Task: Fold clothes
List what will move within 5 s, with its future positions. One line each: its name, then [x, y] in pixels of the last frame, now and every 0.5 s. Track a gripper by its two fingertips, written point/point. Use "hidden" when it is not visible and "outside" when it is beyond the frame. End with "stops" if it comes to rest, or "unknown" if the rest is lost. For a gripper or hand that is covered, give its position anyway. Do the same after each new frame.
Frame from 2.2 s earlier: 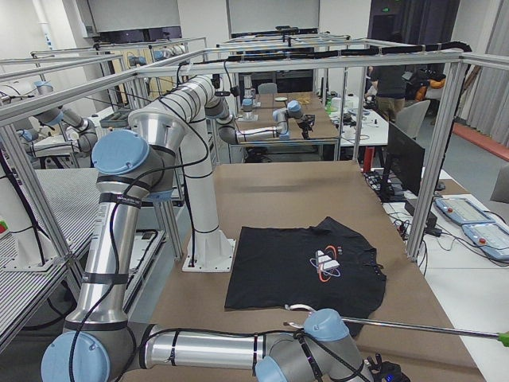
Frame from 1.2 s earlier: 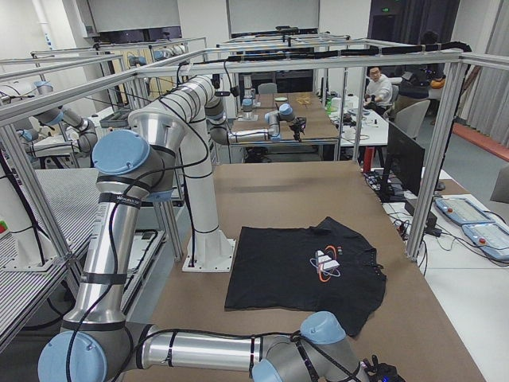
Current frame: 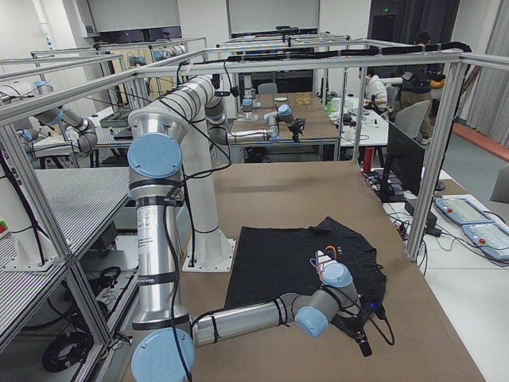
left gripper: [368, 356]/[367, 350] [363, 352]/[362, 347] [357, 348]/[356, 344] [355, 341]/[355, 338] [355, 332]/[354, 330] [354, 324]/[354, 321] [350, 310]/[349, 308] [345, 296]/[344, 294] [340, 283]/[340, 280] [336, 283]/[335, 280] [331, 282]/[330, 280]
right gripper: [297, 142]/[297, 141] [297, 144]/[298, 143] [298, 147]/[299, 145] [298, 147]/[299, 146] [297, 148]/[298, 146] [297, 148]/[297, 146] [297, 148]/[297, 146] [297, 148]/[297, 146] [297, 148]/[298, 146] [302, 152]/[303, 151] [308, 159]/[309, 157]

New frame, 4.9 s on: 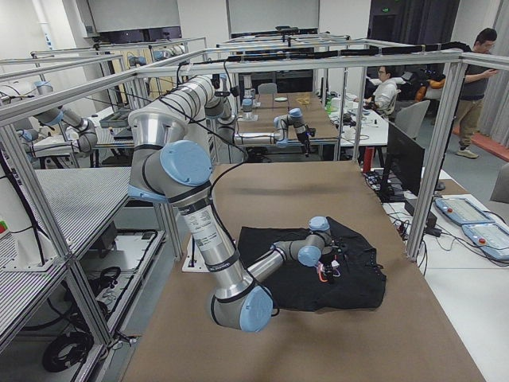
left gripper: [332, 283]/[331, 280] [326, 281]/[325, 279] [321, 280]/[320, 277] [321, 277]/[320, 275] [321, 275]/[320, 273] [321, 275]/[320, 273] [321, 275]/[320, 273] [320, 277]/[320, 274] [320, 281]/[319, 277] stops
right gripper: [307, 156]/[308, 154] [314, 176]/[315, 174] [321, 195]/[322, 192] [325, 208]/[325, 205] [328, 217]/[328, 214] [328, 217]/[328, 215] [329, 217]/[329, 215] [330, 216]/[330, 214] [331, 224]/[331, 223] [331, 230]/[331, 229] [331, 237]/[331, 235]

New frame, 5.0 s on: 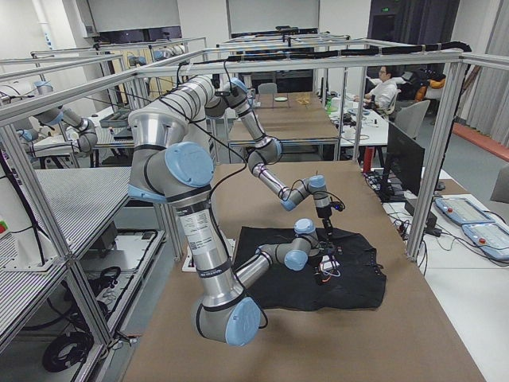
left gripper: [320, 285]/[319, 280] [302, 288]/[301, 283] [284, 291]/[282, 286] [266, 294]/[264, 289] [227, 306]/[227, 301] [224, 305]/[224, 300] [221, 304]/[221, 299] [219, 303]/[219, 298] [220, 305]/[220, 300] [221, 305]/[221, 301] [221, 300]/[221, 297]
right gripper: [331, 237]/[331, 236] [318, 233]/[319, 231] [305, 229]/[306, 227] [293, 225]/[294, 222] [292, 224]/[293, 222] [292, 225]/[294, 223] [292, 226]/[294, 223] [292, 226]/[294, 224] [290, 228]/[292, 225] [288, 229]/[290, 227] [285, 229]/[286, 227]

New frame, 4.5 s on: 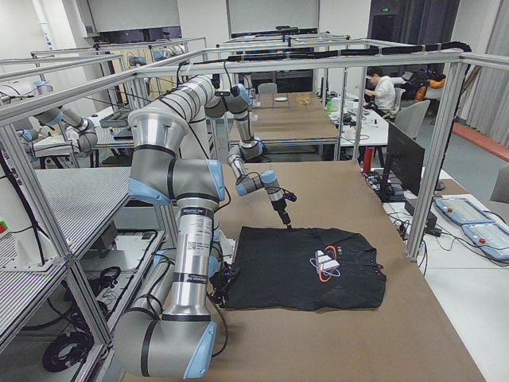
black printed T-shirt: [305, 269] [305, 269] [305, 269] [305, 269] [305, 269] [305, 269] [306, 268] [306, 268] [310, 267] [314, 266] [319, 266]
left gripper: [221, 306]/[221, 302] [221, 301]/[221, 297] [220, 296]/[220, 293] [220, 295]/[220, 293] [220, 295]/[220, 293] [220, 295]/[220, 293] [220, 294]/[220, 291] [220, 292]/[220, 290] [234, 287]/[234, 285] [254, 280]/[254, 278] [275, 274]/[274, 271]
right gripper: [289, 229]/[290, 227] [285, 229]/[287, 227] [281, 229]/[283, 227] [269, 229]/[270, 227] [255, 229]/[256, 226] [243, 228]/[243, 226] [242, 226]/[243, 224] [241, 223]/[242, 222] [250, 219]/[251, 217] [263, 213]/[264, 212] [276, 207]/[277, 206]

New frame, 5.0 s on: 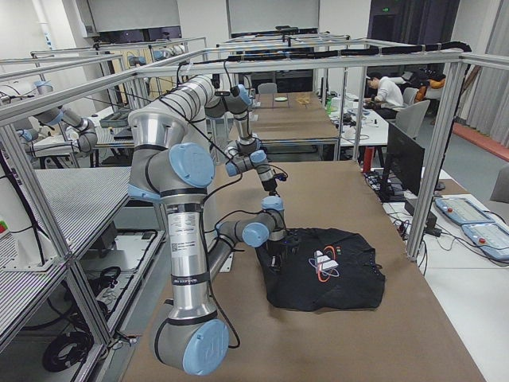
black printed T-shirt: [320, 266] [325, 266] [331, 266] [336, 267] [339, 268] [343, 270] stops
left gripper: [277, 273]/[276, 271] [299, 274]/[298, 272] [322, 275]/[321, 273] [340, 279]/[339, 277] [352, 286]/[351, 283] [364, 293]/[364, 290] [365, 299]/[364, 295] [344, 301]/[344, 296] [324, 303]/[324, 298] [314, 312]/[313, 307] [308, 319]/[307, 313]
right gripper: [278, 207]/[278, 205] [289, 205]/[290, 203] [300, 203]/[301, 201] [313, 204]/[314, 202] [327, 209]/[328, 208] [340, 215]/[342, 213] [350, 218]/[352, 216] [352, 216]/[354, 214] [355, 214]/[357, 212] stops

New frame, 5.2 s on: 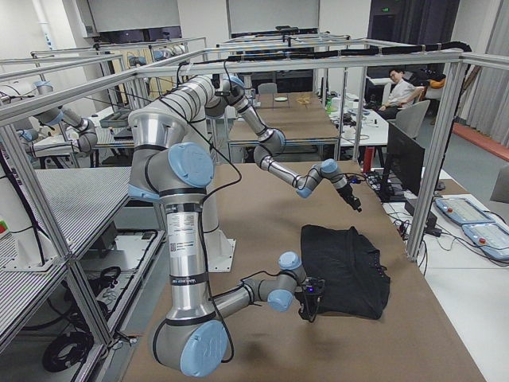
black printed T-shirt: [345, 272] [342, 272] [329, 272] [309, 273] [289, 274] [284, 275] stops
left gripper: [306, 320]/[306, 315] [298, 310]/[298, 307] [287, 299]/[287, 297] [272, 289]/[272, 286] [258, 279]/[258, 275] [257, 274]/[257, 270] [261, 271]/[261, 266] [265, 267]/[265, 262] stops
right gripper: [359, 213]/[361, 209] [360, 213]/[363, 210] [360, 213]/[362, 210] [358, 214]/[361, 211] [356, 215]/[359, 212] [331, 219]/[334, 217] [317, 224]/[320, 222] [307, 228]/[310, 226] [304, 231]/[306, 229] stops

